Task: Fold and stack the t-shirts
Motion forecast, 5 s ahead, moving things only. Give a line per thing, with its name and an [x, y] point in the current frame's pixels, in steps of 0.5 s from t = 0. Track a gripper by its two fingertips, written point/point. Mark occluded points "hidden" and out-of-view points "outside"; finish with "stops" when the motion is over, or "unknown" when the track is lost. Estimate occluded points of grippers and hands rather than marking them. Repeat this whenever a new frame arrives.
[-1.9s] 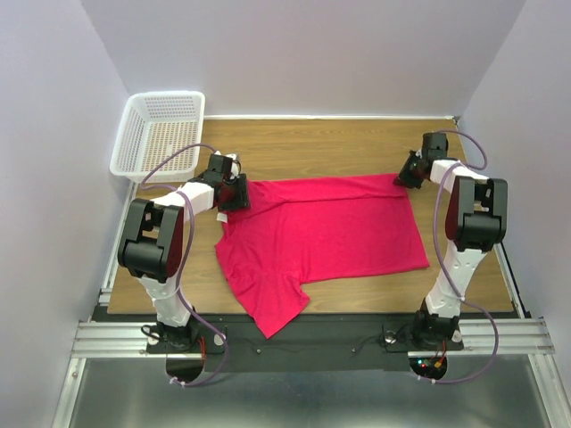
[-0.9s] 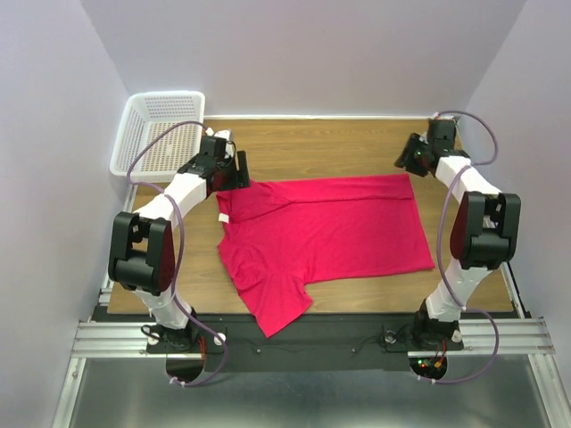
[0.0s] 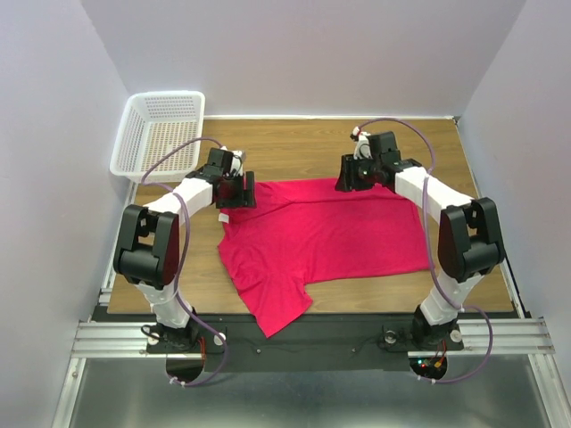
robot's left gripper: [237, 207]/[256, 206] [237, 208]/[255, 209] [235, 212]/[251, 213] [243, 217]/[243, 217] [260, 212]/[260, 212] [266, 220]/[266, 220] [245, 219]/[262, 215] [222, 194]/[233, 190] [225, 199]/[225, 199] [220, 193]/[220, 193] [221, 192]/[221, 192]
robot's right gripper: [334, 188]/[344, 187] [336, 190]/[345, 189] [336, 194]/[346, 192] [336, 194]/[346, 192] [337, 194]/[346, 192] [337, 195]/[346, 193] [335, 197]/[345, 195] [305, 187]/[312, 185] [348, 186]/[355, 187] [382, 182]/[389, 184] [402, 179]/[409, 183]

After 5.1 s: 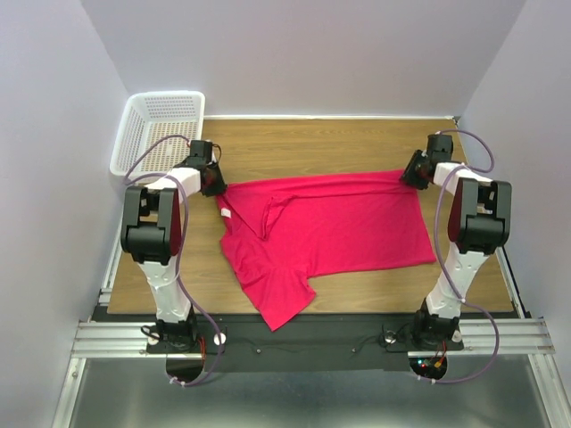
pink t-shirt: [319, 234] [318, 234] [317, 234] [317, 233] [316, 233] [316, 233] [316, 233] [322, 231] [330, 230] stops
robot's left gripper: [220, 192]/[224, 191] [220, 176]/[241, 171] [257, 201]/[277, 201] [272, 205]/[288, 208] [289, 216]/[305, 220] [279, 206]/[295, 209] [227, 181]/[239, 179] [234, 188]/[242, 187] [229, 170]/[243, 166] [235, 169]/[243, 166] [241, 177]/[242, 177]
robot's right gripper: [403, 179]/[409, 183] [401, 158]/[413, 163] [383, 178]/[403, 186] [382, 178]/[402, 186] [381, 179]/[401, 187] [379, 180]/[395, 188] [383, 173]/[389, 176] [394, 176]/[399, 179] [411, 175]/[417, 179] stops

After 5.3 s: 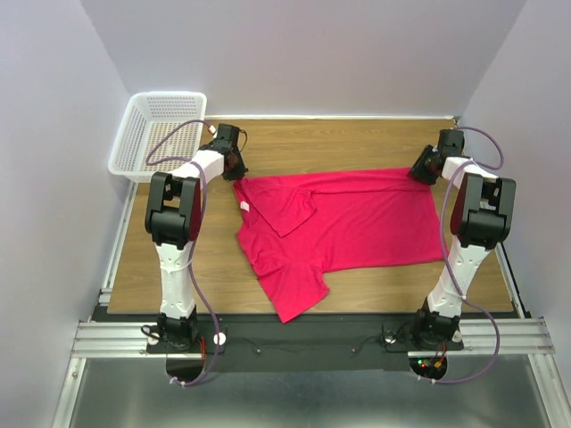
pink t-shirt: [332, 229] [332, 225] [332, 222] [332, 218] [332, 218] [332, 218] [331, 218] [331, 218] [330, 219] [330, 212] [330, 210]
robot's left gripper: [240, 177]/[240, 177] [237, 167]/[237, 167] [222, 159]/[245, 152] [232, 229]/[251, 222] [244, 246]/[260, 240] [252, 245]/[252, 245] [250, 244]/[250, 244] [250, 245]/[250, 245] [247, 244]/[247, 244] [244, 230]/[244, 230] [249, 222]/[249, 222]
robot's right gripper: [411, 175]/[417, 179] [410, 171]/[417, 175] [410, 167]/[425, 177] [424, 213]/[438, 224] [429, 244]/[443, 256] [431, 252]/[444, 263] [437, 254]/[446, 263] [437, 250]/[445, 259] [447, 254]/[447, 254] [454, 228]/[454, 228] [442, 216]/[442, 216]

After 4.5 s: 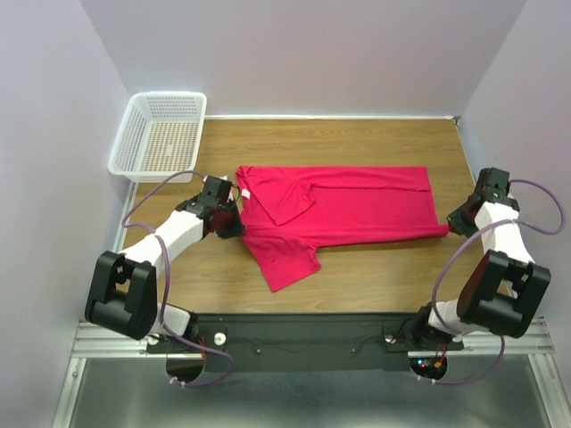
pink t-shirt: [330, 212] [330, 210] [329, 208] [329, 206] [329, 205] [329, 205] [329, 204] [330, 204] [331, 203] [335, 200] [335, 199]
robot's left gripper: [244, 232]/[244, 232] [249, 222]/[249, 222] [245, 217]/[245, 217] [247, 213]/[247, 213] [248, 213]/[248, 212] [231, 203]/[253, 195] [256, 255]/[275, 250] [272, 261]/[286, 258] [280, 262]/[280, 262] [267, 207]/[267, 207] [271, 189]/[271, 189]
robot's right gripper: [454, 230]/[454, 230] [442, 218]/[442, 218] [438, 213]/[438, 213] [437, 209]/[437, 209] [434, 209]/[436, 211] [391, 179]/[409, 188] [319, 224]/[335, 226] [308, 241]/[320, 242] [309, 242]/[309, 242] [298, 201]/[298, 201] [306, 203]/[306, 203]

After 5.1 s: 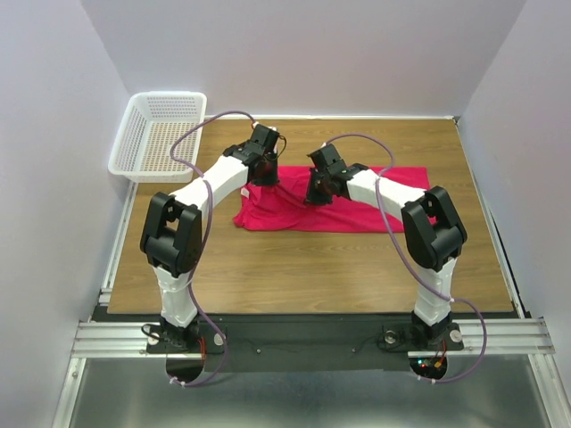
robot's left gripper: [272, 184]/[272, 184] [272, 185]/[272, 185] [263, 175]/[282, 176] [240, 176]/[260, 175] [248, 209]/[262, 209] [249, 215]/[259, 215] [249, 222]/[258, 222] [248, 222]/[257, 221] [247, 214]/[258, 213] [244, 218]/[246, 218] [237, 223]/[244, 221]
robot's right gripper: [306, 202]/[307, 202] [312, 197]/[313, 197] [309, 192]/[325, 197] [398, 181]/[413, 187] [421, 198]/[433, 203] [423, 200]/[433, 205] [431, 203]/[431, 203] [434, 203]/[437, 205] [424, 204]/[430, 209] [423, 223]/[427, 226] [429, 222]/[432, 225]

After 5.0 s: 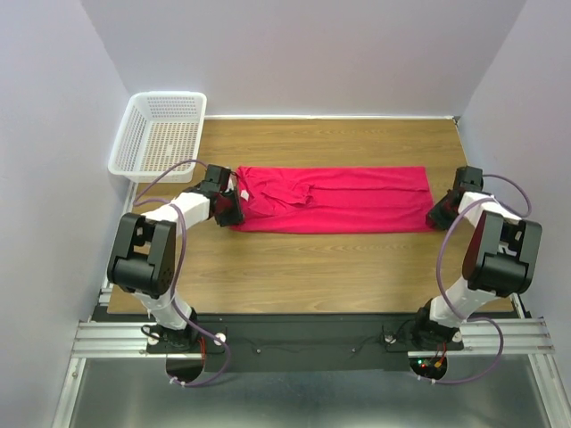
robot's left gripper: [237, 223]/[244, 221] [229, 213]/[246, 207] [241, 224]/[247, 222] [241, 227]/[247, 226] [241, 229]/[246, 227] [240, 230]/[246, 228] [240, 231]/[245, 229] stops
robot's right gripper: [429, 222]/[432, 225] [348, 181]/[365, 181] [282, 198]/[301, 184] [284, 201]/[301, 185] [281, 202]/[297, 186] [286, 194]/[303, 178] [303, 176]/[323, 164] [285, 192]/[302, 174] [280, 205]/[294, 185] [285, 197]/[299, 177] [290, 192]/[305, 173]

